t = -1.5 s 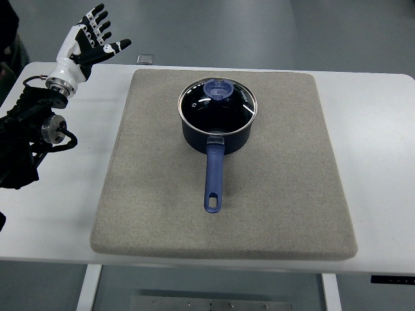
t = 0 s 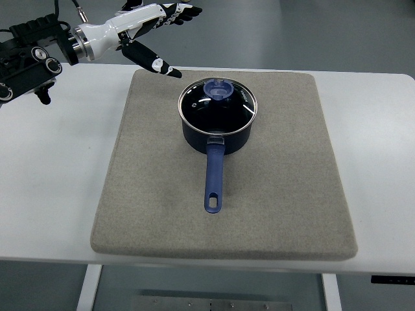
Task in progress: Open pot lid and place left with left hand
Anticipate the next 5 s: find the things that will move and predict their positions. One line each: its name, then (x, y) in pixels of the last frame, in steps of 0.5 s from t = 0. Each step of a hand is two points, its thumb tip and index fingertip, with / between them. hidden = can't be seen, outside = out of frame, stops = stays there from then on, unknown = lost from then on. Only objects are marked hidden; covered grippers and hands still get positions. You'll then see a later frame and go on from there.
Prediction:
glass lid with blue knob: (217, 105) (217, 105) (217, 105) (217, 105) (216, 105) (213, 106) (186, 94) (151, 80) (128, 99) (141, 114) (144, 118)
left robot hand: (181, 76)/(202, 10) (185, 95)/(227, 49) (193, 95)/(239, 64) (196, 104)/(241, 79) (198, 105)/(233, 84) (198, 104)/(229, 85) (171, 92)/(199, 75) (138, 78)/(162, 62) (118, 97)/(140, 78) (133, 103)/(160, 63) (140, 79)/(139, 27)

